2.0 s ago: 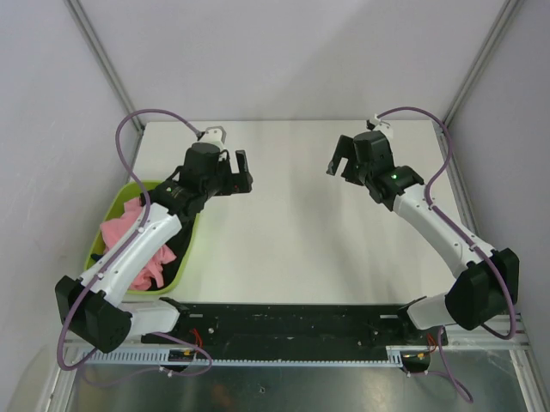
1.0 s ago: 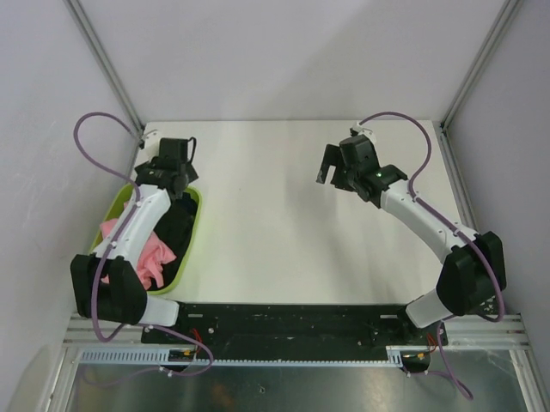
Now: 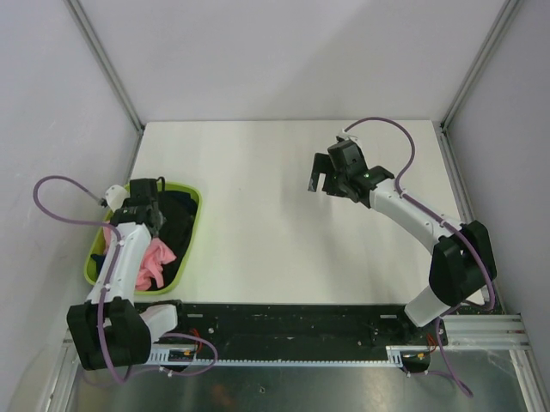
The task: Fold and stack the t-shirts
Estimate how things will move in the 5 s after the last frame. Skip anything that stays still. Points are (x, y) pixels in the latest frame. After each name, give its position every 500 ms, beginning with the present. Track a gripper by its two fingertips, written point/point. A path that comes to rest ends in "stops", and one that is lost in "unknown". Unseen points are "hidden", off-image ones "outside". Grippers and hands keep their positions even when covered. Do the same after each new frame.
pink t-shirt: (136, 245) (135, 250) (167, 228) (221, 185) (280, 172) (294, 193) (294, 188) (294, 187) (296, 185) (335, 187) (347, 184)
robot's left gripper: (136, 242)/(148, 227) (132, 228)/(132, 228) (104, 176)/(104, 176) (169, 77)/(169, 77) (288, 115)/(288, 115) (272, 164)/(300, 165) (220, 187)/(244, 182) (223, 186)/(246, 181) (224, 186)/(246, 181) (252, 199)/(272, 196) (286, 203)/(302, 201)
robot's right gripper: (311, 186)/(339, 191) (311, 187)/(338, 191) (311, 186)/(339, 191) (331, 160)/(359, 169) (351, 158)/(380, 169) (337, 182)/(366, 189) (280, 224)/(302, 222) (269, 232)/(288, 228) (290, 225)/(290, 225) (361, 168)/(361, 168) (386, 164)/(386, 164)

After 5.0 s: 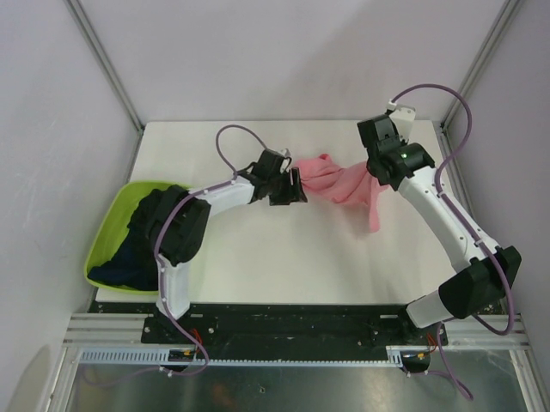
pink t-shirt: (346, 184) (348, 182) (346, 177) (338, 167) (320, 137) (332, 115) (322, 151) (320, 169) (320, 174) stops
robot's left gripper: (290, 202)/(305, 200) (302, 192)/(313, 188) (307, 183)/(307, 183) (278, 145)/(278, 145) (259, 86)/(259, 86) (245, 48)/(245, 48) (256, 171)/(273, 166) (234, 193)/(246, 188) (237, 206)/(244, 203) (246, 204)/(246, 204) (231, 217)/(231, 217)
robot's right gripper: (386, 163)/(386, 163) (389, 160)/(389, 160) (398, 147)/(398, 147) (408, 127)/(408, 127) (423, 86)/(423, 86) (424, 60)/(424, 60) (386, 161)/(401, 172) (390, 183)/(407, 196) (390, 187)/(406, 199) (388, 190)/(404, 202) (386, 207)/(401, 217)

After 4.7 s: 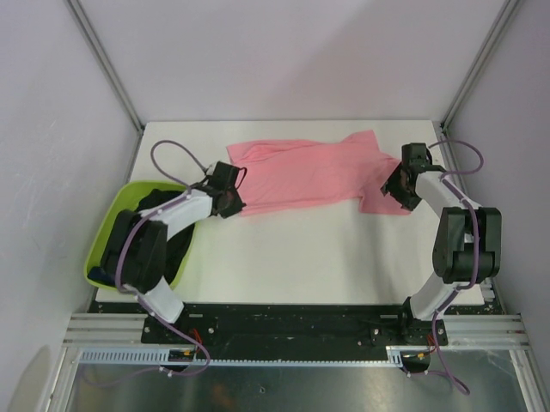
robot's left gripper: (238, 210)/(238, 210) (227, 224)/(237, 219) (238, 208)/(242, 206) (238, 214)/(242, 212) (236, 217)/(239, 215) (235, 214)/(235, 214) (221, 214)/(221, 214) (221, 214)/(221, 214) (220, 214)/(220, 214) (221, 214)/(221, 214) (219, 191)/(219, 191)
robot's right gripper: (387, 195)/(402, 206) (386, 216)/(400, 225) (383, 215)/(396, 223) (384, 213)/(397, 221) (384, 208)/(397, 217) (397, 190)/(410, 200) (396, 177)/(409, 186) (387, 170)/(399, 179) (392, 169)/(400, 175) (395, 171)/(396, 172) (413, 166)/(413, 166)

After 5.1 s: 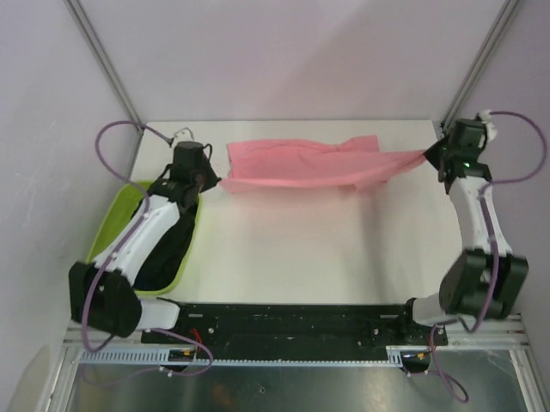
pink t-shirt: (315, 165) (393, 182) (424, 211) (425, 214) (425, 215) (425, 215) (425, 215) (425, 215) (410, 206) (374, 186) (334, 124)
robot's left gripper: (213, 176)/(213, 176) (178, 133)/(178, 133) (271, 175)/(275, 174) (334, 203)/(341, 204) (355, 218)/(362, 220) (357, 219)/(363, 220) (358, 218)/(362, 219) (360, 219)/(360, 219) (318, 178)/(318, 178) (252, 138)/(252, 138) (233, 34)/(233, 34)
robot's right gripper: (430, 153)/(430, 153) (489, 118)/(489, 118) (469, 132)/(469, 132) (465, 141)/(465, 141) (465, 143)/(465, 143) (465, 144)/(465, 144) (465, 146)/(465, 146) (467, 147)/(467, 147) (479, 147)/(479, 147) (474, 133)/(474, 133) (447, 55)/(447, 55)

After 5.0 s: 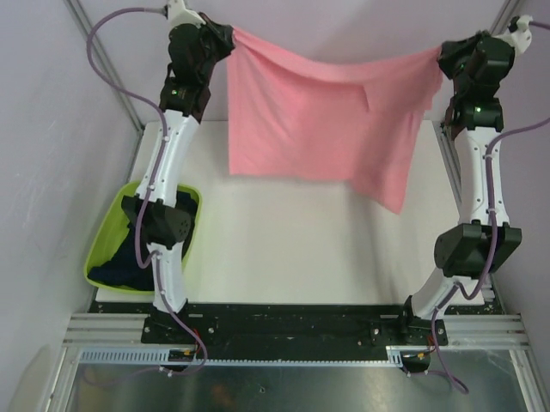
pink t-shirt: (330, 118) (339, 95) (308, 175) (308, 179) stops
robot's left gripper: (228, 26)/(228, 26) (195, 69)/(195, 69) (215, 212)/(215, 212) (212, 220)/(212, 220) (205, 228)/(217, 220) (214, 229)/(225, 223) (214, 230)/(225, 224) (214, 229)/(225, 224) (215, 229)/(225, 224) (215, 231)/(225, 226) (206, 234)/(214, 230)
robot's right gripper: (448, 44)/(448, 44) (449, 69)/(449, 69) (393, 200)/(393, 200) (398, 211)/(409, 219) (389, 232)/(397, 237) (386, 237)/(390, 240) (384, 242)/(388, 244) (384, 241)/(388, 244) (386, 238)/(390, 241) (386, 237)/(386, 237) (392, 251)/(392, 251)

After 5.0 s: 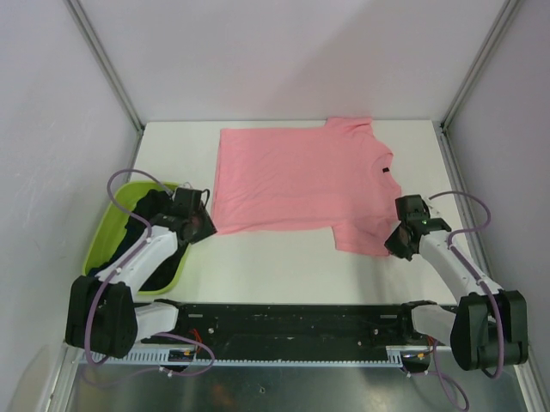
pink t-shirt: (309, 182) (309, 182) (310, 183) (311, 183) (310, 179) (309, 172) (308, 169) (308, 165) stops
robot's left gripper: (205, 235)/(213, 230) (209, 239)/(217, 235) (211, 233)/(217, 230) (211, 225)/(211, 225) (215, 200)/(215, 200) (222, 183)/(222, 183) (216, 182)/(216, 182) (213, 175)/(213, 175) (216, 176)/(216, 176) stops
robot's right gripper: (392, 252)/(392, 252) (387, 255)/(387, 255) (388, 257)/(388, 257) (391, 256)/(391, 256) (388, 204)/(388, 204) (380, 170)/(380, 170) (386, 163)/(386, 163) (389, 161)/(389, 161) (391, 156)/(391, 156) (372, 143)/(372, 143) (373, 151)/(374, 151)

